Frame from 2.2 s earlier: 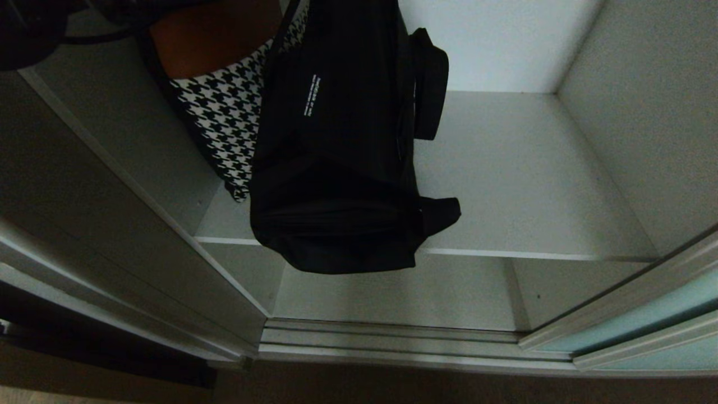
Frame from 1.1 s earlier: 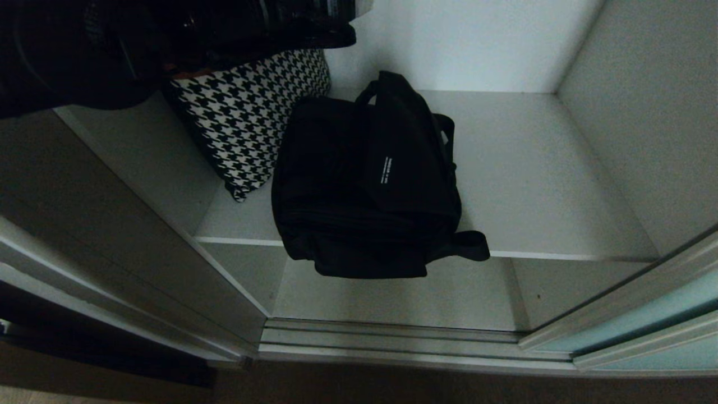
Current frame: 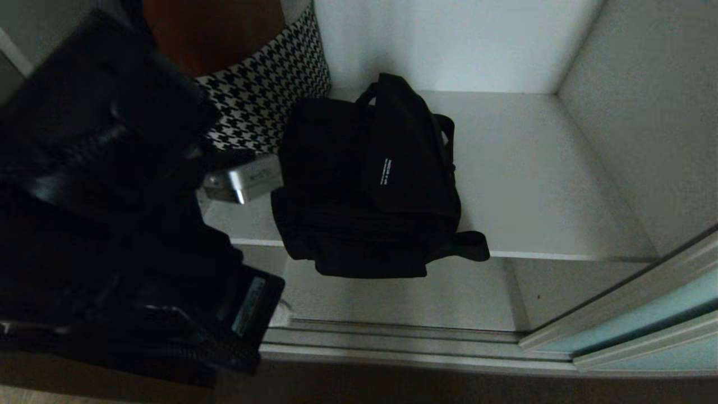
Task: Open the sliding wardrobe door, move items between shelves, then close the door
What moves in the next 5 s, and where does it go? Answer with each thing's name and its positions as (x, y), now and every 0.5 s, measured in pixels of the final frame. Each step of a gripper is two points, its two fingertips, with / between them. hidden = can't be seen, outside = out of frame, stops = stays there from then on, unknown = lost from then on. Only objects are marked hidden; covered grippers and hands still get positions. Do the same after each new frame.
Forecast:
black fabric bag: (368, 184) (368, 184) (366, 182) (364, 175) (362, 155) (369, 147) (376, 139) (379, 132) (379, 128) (379, 132) (379, 134)
robot's left gripper: (283, 311)/(285, 311) (339, 335)/(340, 336) (346, 268)/(347, 268) (334, 232)/(334, 232) (336, 167)/(337, 167) (342, 188)/(343, 188) (356, 161)/(357, 161) (367, 151)/(368, 151) (369, 147)/(370, 147) (363, 131)/(364, 131) (265, 129)/(267, 129)

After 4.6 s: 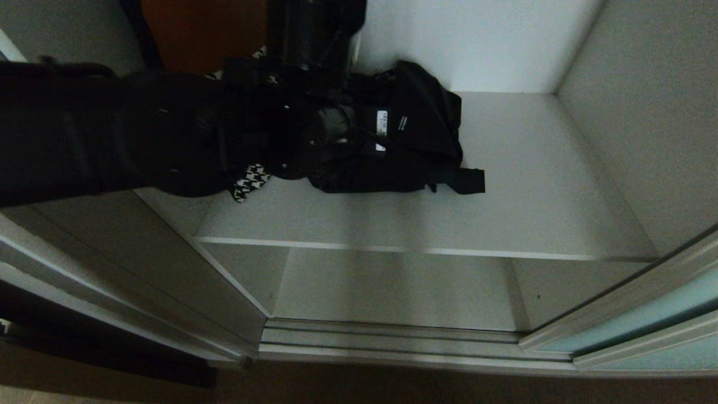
black fabric bag: (379, 132) (379, 135) (379, 135) (379, 135) (379, 135) (379, 135) (379, 131) (378, 115) (376, 99) (376, 93) (376, 93)
light blue sliding wardrobe door: (669, 351) (669, 351) (669, 351) (669, 351) (669, 351) (669, 351) (668, 343) (665, 312) (663, 282) (662, 269) (662, 269)
robot's left gripper: (355, 128)/(356, 128) (232, 140)/(233, 141) (50, 210)/(52, 211) outside outside outside stops

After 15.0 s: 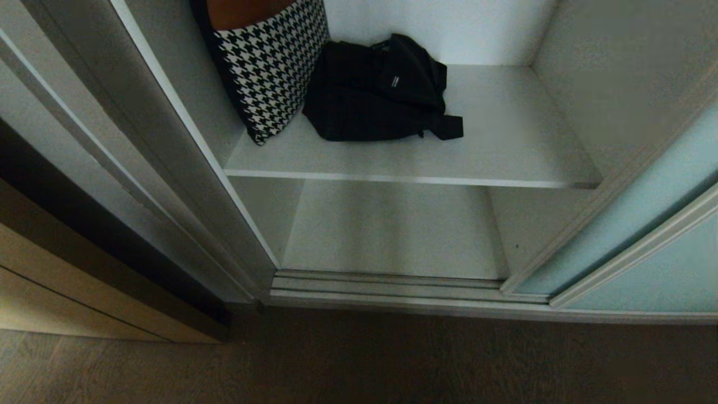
light blue sliding wardrobe door: (662, 269) (662, 269) (662, 269) (662, 269) (659, 265) (650, 247) (622, 196) (572, 165) (513, 150) (450, 139) (413, 132)

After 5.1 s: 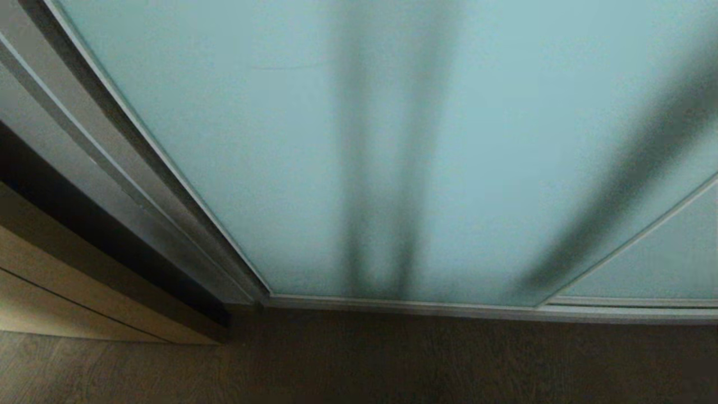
light blue sliding wardrobe door: (408, 131) (430, 133) (424, 131) (407, 129) stops

